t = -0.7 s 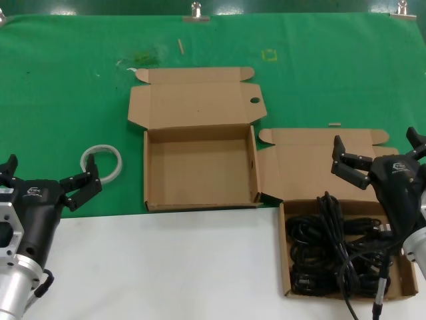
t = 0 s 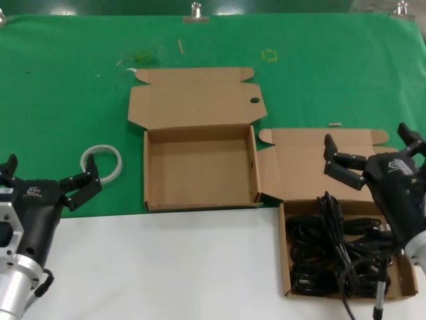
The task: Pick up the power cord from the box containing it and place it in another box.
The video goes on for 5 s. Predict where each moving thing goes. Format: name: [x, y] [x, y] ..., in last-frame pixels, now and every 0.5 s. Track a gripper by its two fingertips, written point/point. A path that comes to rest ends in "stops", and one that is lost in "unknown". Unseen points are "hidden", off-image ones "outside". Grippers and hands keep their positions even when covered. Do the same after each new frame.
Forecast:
bundled black power cord: [338, 241] [338, 241] [338, 241] [338, 241] [338, 241] [339, 240] [346, 232] [344, 208] [299, 160] [227, 132] [193, 144]
robot's left gripper: [20, 148]/[94, 151] [25, 146]/[92, 149] [34, 143]/[85, 145] [52, 140]/[71, 141] [58, 139]/[65, 140] stops
robot's right gripper: [328, 139]/[398, 128] [323, 225]/[387, 215] [314, 250]/[374, 235] [316, 259]/[372, 245] [324, 257]/[367, 246] [333, 250]/[353, 245] [340, 242]/[348, 240] [353, 224]/[361, 222] [294, 160]/[302, 157] [218, 141]/[224, 136] [199, 145]/[205, 139]

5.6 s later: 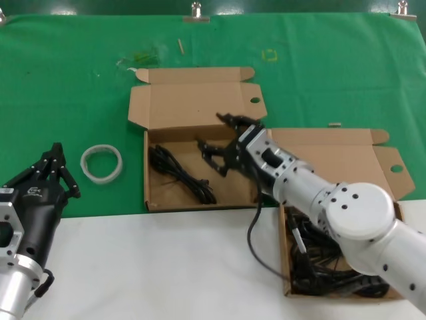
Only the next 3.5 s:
robot's left gripper: [59, 139]/[64, 140] [59, 139]/[64, 140] [57, 139]/[66, 140] [49, 140]/[73, 141] [32, 144]/[86, 146] [22, 147]/[93, 150] stops
robot's right gripper: [201, 135]/[215, 121] [232, 60]/[274, 39] [242, 59]/[304, 35] [256, 69]/[324, 47] [277, 83]/[347, 65] [303, 104]/[372, 90] [330, 131]/[400, 122] [337, 139]/[407, 131]

